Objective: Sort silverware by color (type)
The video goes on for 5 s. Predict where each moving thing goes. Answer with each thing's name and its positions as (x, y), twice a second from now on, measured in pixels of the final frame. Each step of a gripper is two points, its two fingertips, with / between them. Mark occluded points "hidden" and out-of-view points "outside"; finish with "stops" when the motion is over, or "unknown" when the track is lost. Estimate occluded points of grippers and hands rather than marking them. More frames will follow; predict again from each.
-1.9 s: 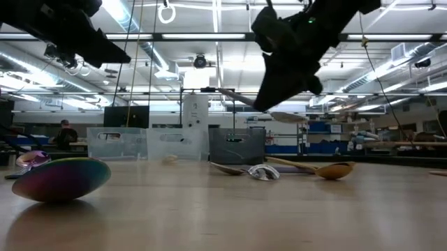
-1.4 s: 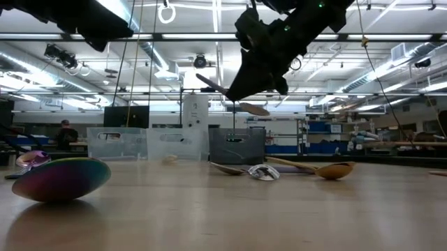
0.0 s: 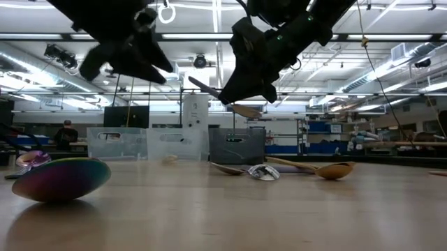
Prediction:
wooden spoon with grey handle: (226, 98) (228, 98) (227, 96) (226, 94) (226, 92) (227, 93) (201, 90) (165, 93) (149, 105) (142, 120) (133, 137)
robot's left gripper: (172, 71)/(165, 82) (199, 77)/(190, 93) (201, 69)/(193, 83) (216, 67)/(207, 80) (214, 73)/(206, 85) (207, 83)/(205, 86) (175, 94)/(174, 97) (133, 89)/(132, 91) (115, 115)/(116, 116) (121, 123)/(122, 124) (116, 141)/(118, 142)
robot's right gripper: (221, 99)/(222, 102) (221, 97)/(223, 100) (223, 100)/(225, 103) (221, 92)/(223, 96) (220, 86)/(221, 90) (218, 82)/(220, 92) (234, 71)/(238, 81) (232, 71)/(236, 81) (234, 73)/(237, 84) (234, 70)/(236, 81) (234, 67)/(236, 79)

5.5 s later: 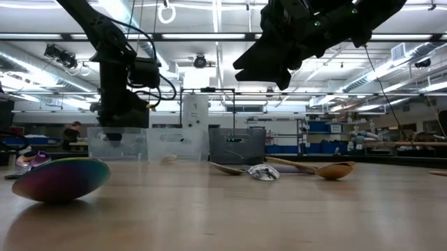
gold spoon: (316, 167) (316, 167) (316, 167) (316, 167) (316, 167) (316, 167) (316, 167) (316, 167) (315, 167) (314, 167) (309, 159)
gold spoon: (317, 169) (317, 169) (317, 169) (317, 169) (317, 169) (317, 169) (317, 169) (317, 169) (316, 169) (315, 169) (309, 161)
robot's left gripper: (113, 144)/(116, 146) (135, 120)/(138, 122) (147, 108)/(148, 109) (153, 99)/(149, 102) (153, 100)/(151, 103) (155, 99)/(153, 101) (156, 99)/(154, 101) (157, 98)/(156, 100) stops
robot's right gripper: (234, 67)/(236, 78) (237, 74)/(239, 85) (240, 79)/(243, 89) (268, 113)/(273, 117) (309, 137)/(312, 139) (349, 143)/(351, 145) (367, 144)/(350, 138) (357, 147)/(344, 141) (360, 162)/(346, 152) (349, 174)/(336, 163) (336, 166)/(335, 166)

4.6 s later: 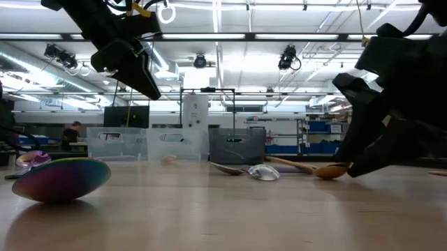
gold spoon: (314, 167) (308, 157) (300, 149) (291, 143) (275, 136) (259, 129) (257, 129) (256, 126) (249, 119) (242, 111) (234, 103)
gold spoon: (314, 169) (307, 159) (299, 151) (290, 145) (274, 151) (257, 156) (245, 164) stops
robot's left gripper: (159, 97)/(157, 99) (159, 97)/(157, 99) (171, 92)/(169, 91) (202, 108)/(199, 109) (226, 121)/(223, 123) (244, 138)/(240, 143) (244, 139)/(241, 144) (242, 130)/(238, 139) (241, 130)/(235, 142) (234, 140)/(233, 141) (230, 134)/(229, 136)
robot's right gripper: (348, 174)/(336, 163) (333, 163)/(332, 162) (322, 151)/(322, 150) (315, 141)/(314, 141) (291, 136)/(291, 136) (270, 123)/(269, 123) (273, 126)/(273, 126) (282, 126)/(282, 126) (265, 107)/(265, 107) (261, 100)/(257, 98) (280, 116)/(271, 108)

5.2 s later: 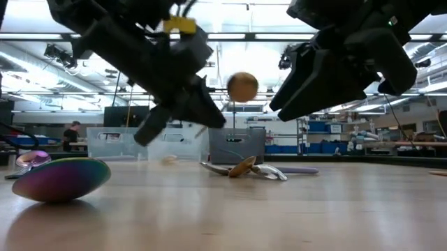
gold spoon: (230, 100) (192, 73) (170, 105) (170, 94) (165, 95) (182, 72) (197, 26) (203, 10) (207, 7) (207, 10) (209, 30)
robot's left gripper: (223, 123)/(222, 125) (189, 89)/(188, 91) (167, 106)/(166, 107) (167, 100)/(165, 101) (165, 100)/(164, 101) (183, 88)/(182, 90) (206, 29)/(205, 30) (212, 8)/(211, 8) (214, 4)/(214, 4) (216, 11)/(215, 12) (194, 31)/(191, 34)
robot's right gripper: (281, 117)/(272, 109) (273, 112)/(270, 102) (271, 110)/(269, 101) (273, 111)/(270, 104) (272, 111)/(269, 104) (251, 105)/(253, 98) (217, 61)/(223, 55) (209, 46)/(215, 41) (210, 35)/(211, 35) (211, 36)/(212, 35) (216, 45)/(216, 44)

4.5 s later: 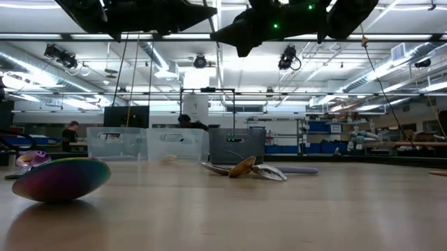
gold spoon: (207, 10) (209, 30) (211, 55) (214, 70) (212, 73) (207, 78) (202, 83) (197, 92) (191, 106) (185, 120) (181, 133)
robot's left gripper: (216, 11)/(215, 12) (194, 31)/(191, 34) (191, 60)/(186, 71) (211, 63)/(204, 76) (219, 73)/(212, 85) (219, 72)/(215, 80) (216, 79)/(215, 81) (205, 88)/(205, 90) (196, 94)/(197, 94) (193, 118)/(194, 118) (190, 132)/(192, 132)
robot's right gripper: (211, 36)/(212, 35) (216, 45)/(216, 44) (222, 86)/(223, 86) (222, 90)/(222, 91) (220, 87)/(221, 88) (218, 82)/(218, 83) (215, 76)/(218, 85) (222, 76)/(227, 86) (218, 65)/(224, 75) (221, 66)/(227, 76) (224, 70)/(230, 81)

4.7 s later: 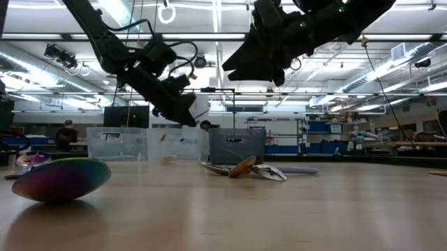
gold spoon: (183, 125) (180, 138) (178, 151) (176, 159) stops
robot's left gripper: (194, 124)/(195, 125) (190, 132)/(191, 132) (193, 114)/(198, 114) (193, 84)/(196, 84) (180, 92)/(179, 91) (130, 117)/(126, 115) (90, 118)/(80, 112) (107, 111)/(100, 103) (104, 122)/(88, 117) (93, 127)/(57, 125) (71, 187)/(27, 196)
robot's right gripper: (223, 68)/(229, 78) (224, 69)/(229, 79) (231, 83)/(236, 92) (237, 79)/(242, 86) (244, 67)/(249, 74) (242, 64)/(248, 73) (251, 70)/(254, 77) (251, 74)/(255, 80) (251, 76)/(254, 81) (248, 75)/(252, 80) (248, 74)/(252, 79)

